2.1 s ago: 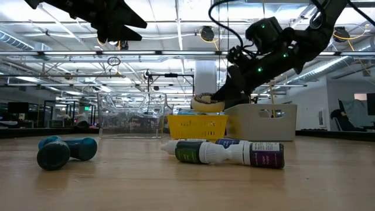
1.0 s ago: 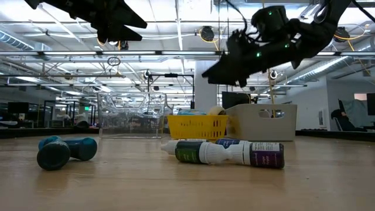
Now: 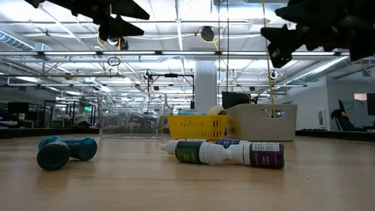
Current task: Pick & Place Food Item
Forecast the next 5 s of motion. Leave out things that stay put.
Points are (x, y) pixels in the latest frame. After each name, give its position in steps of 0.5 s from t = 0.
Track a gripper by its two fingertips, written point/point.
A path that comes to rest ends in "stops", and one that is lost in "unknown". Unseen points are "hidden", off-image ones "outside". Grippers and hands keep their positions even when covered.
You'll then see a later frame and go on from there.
dropper bottle with blue cap: (69, 148) (69, 148) (69, 148) (93, 146) (109, 141) (135, 104) (136, 58) (132, 70) (133, 101) (132, 103) (132, 132)
robot's left gripper: (144, 33)/(149, 18) (143, 40)/(135, 13) (104, 128)/(66, 124) (103, 150)/(79, 156) (123, 141)/(118, 144) (149, 115)/(148, 115) (147, 42)/(147, 41) (135, 68)/(137, 68) (136, 102)/(138, 102) (134, 103)/(139, 103) (139, 88)/(146, 88)
robot's right gripper: (270, 12)/(259, 27) (271, 21)/(261, 35) (270, 21)/(260, 34) (265, 23)/(257, 36) (266, 23)/(257, 36) stops

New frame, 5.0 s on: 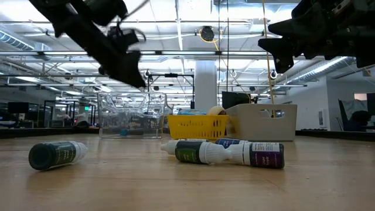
dropper bottle with blue cap: (132, 132) (133, 132) (138, 133) (143, 133) (148, 133) stops
dark green dropper bottle: (57, 155) (57, 155) (68, 154) (79, 153) (90, 151) (88, 147) (86, 145) (90, 145) (104, 145) (116, 144) (115, 146)
robot's left gripper: (139, 88)/(146, 88) (143, 20)/outside (75, 76)/(16, 58) (51, 139)/outside (96, 149)/(55, 144) (117, 140)/(93, 135) (90, 119)/(87, 106) (76, 150)/(71, 142) (111, 137)/(108, 127) (112, 132)/(97, 136) (123, 138)/(103, 143)

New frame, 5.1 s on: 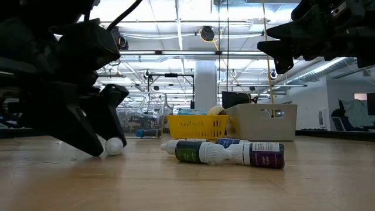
dark green dropper bottle: (114, 146) (115, 146) (115, 146) (115, 146) (107, 144) (119, 49) (123, 66) (126, 81) (127, 119) (127, 128) (127, 128)
robot's left gripper: (124, 145)/(102, 151) (134, 155)/(115, 161) (119, 165)/(98, 170) (116, 166)/(99, 171) (121, 147)/(114, 148) (133, 52)/(129, 49) (138, 62)/(138, 60) (136, 84)/(138, 82) stops
robot's right gripper: (264, 30)/(257, 42) (263, 32)/(256, 43) (263, 34)/(256, 45) (263, 34)/(256, 45) (263, 34)/(256, 45) (263, 34)/(256, 45) (263, 34)/(256, 45) (262, 36)/(256, 46) (262, 36)/(256, 46) (257, 16)/(247, 32) (244, 89)/(237, 97)

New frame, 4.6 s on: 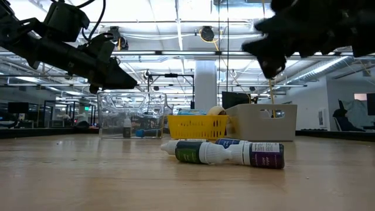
dropper bottle with blue label: (237, 148) (237, 148) (237, 148) (238, 148) (237, 147) (228, 116) (202, 78) (185, 68) (179, 55) (180, 56) (181, 57)
robot's left gripper: (135, 87)/(137, 84) (135, 87)/(137, 84) (135, 87)/(137, 84) (135, 87)/(137, 84) (135, 87)/(137, 84) (135, 87)/(137, 84) (135, 86)/(138, 82) (138, 80)/(141, 73) (163, 60)/(167, 39) (182, 63)/(187, 43) (182, 61)/(185, 50)
robot's right gripper: (252, 27)/(243, 43) (243, 92)/(236, 101) (248, 121)/(244, 125) (248, 137)/(246, 138) (248, 142)/(246, 141) (231, 90)/(230, 90) (210, 76)/(210, 75) (192, 67)/(192, 66) (188, 55)/(188, 54) (189, 56)/(189, 55) (190, 58)/(190, 57)

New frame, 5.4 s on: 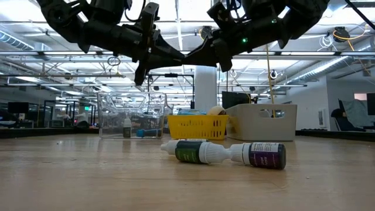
dropper bottle with blue label: (181, 59) (172, 61) (140, 74) (132, 99) (125, 123) (121, 133) stops
dropper bottle with purple label: (255, 155) (255, 155) (255, 155) (255, 155) (255, 155) (255, 155) (255, 155) (255, 155) (250, 156) (246, 157) (244, 141)
dropper bottle with green label: (203, 152) (203, 152) (203, 152) (203, 152) (203, 152) (203, 152) (203, 152) (202, 153) (199, 153) (197, 154) (194, 155)
robot's left gripper: (182, 63)/(183, 60) (175, 64)/(176, 62) (142, 78)/(144, 76) (133, 93)/(136, 91) (132, 94)/(136, 90) (129, 96)/(139, 88) (129, 97)/(140, 87) stops
robot's right gripper: (190, 58)/(190, 57) (189, 57)/(190, 56) (189, 57)/(190, 56) (188, 55)/(190, 54) (187, 52)/(189, 52) (186, 22)/(184, 29) outside (238, 57)/(229, 83) (251, 122)/(247, 126) (254, 127)/(246, 129) (245, 133)/(241, 132)

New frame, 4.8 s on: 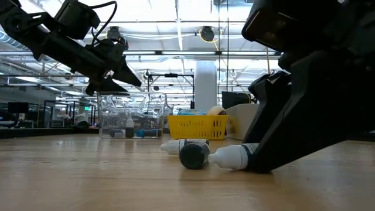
dropper bottle with purple label: (244, 157) (245, 117) (240, 82) (215, 66) (211, 62) (209, 60) (209, 60) (209, 58) (209, 57) (200, 63) (172, 79)
robot's left gripper: (130, 94)/(141, 85) (130, 95)/(141, 84) (131, 93)/(142, 82) (131, 92)/(143, 79) (151, 72)/(155, 55) (192, 64)/(197, 50) (204, 61)/(209, 51) (205, 58)/(208, 53) (207, 53)/(208, 50) (203, 50)/(204, 48) (165, 58)/(166, 57)
robot's right gripper: (254, 133)/(246, 133) (250, 111)/(247, 110) (247, 83)/(246, 82) (219, 64)/(218, 65) (216, 61)/(216, 62) (216, 60)/(215, 61) (216, 60)/(215, 60) (215, 56)/(215, 57) (215, 56)/(215, 57) (215, 54)/(214, 56) (217, 64)/(217, 67)

